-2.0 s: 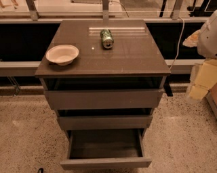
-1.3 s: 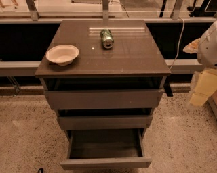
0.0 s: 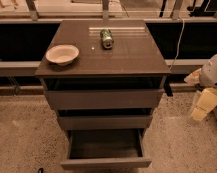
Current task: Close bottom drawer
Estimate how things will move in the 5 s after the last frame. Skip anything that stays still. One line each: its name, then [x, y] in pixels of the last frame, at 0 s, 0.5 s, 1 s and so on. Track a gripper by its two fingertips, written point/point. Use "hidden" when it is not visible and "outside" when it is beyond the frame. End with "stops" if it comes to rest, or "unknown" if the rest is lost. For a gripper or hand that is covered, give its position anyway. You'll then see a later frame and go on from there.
robot gripper: [184, 80]/[192, 123] [171, 102]/[176, 138] [157, 124]/[160, 153] [155, 126]/[156, 155] [153, 129]/[153, 157] [144, 135]/[143, 161] [137, 142]/[136, 168] [135, 144]/[133, 167] [127, 148]/[126, 164] [121, 154]/[122, 160] [121, 156]/[121, 158]

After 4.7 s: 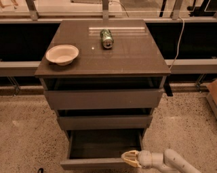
robot gripper: [121, 156]/[122, 158] [121, 156]/[121, 158] [121, 160]/[121, 162] [119, 167]/[120, 168] [115, 171]/[115, 172] [111, 171]/[111, 172] [110, 170]/[110, 172] [108, 169]/[108, 171] [106, 167]/[106, 169] [103, 165]/[103, 167] [101, 162]/[101, 163]

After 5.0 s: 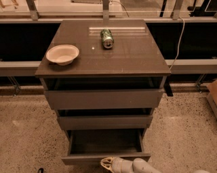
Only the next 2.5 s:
grey drawer: [106, 145] [106, 141] [106, 137] [106, 132] [106, 130] [105, 129]
robot gripper: [101, 162]/[101, 163] [101, 156]/[101, 158] [102, 150]/[102, 152] [101, 145]/[101, 147] [100, 142]/[100, 144] [99, 140]/[99, 142]

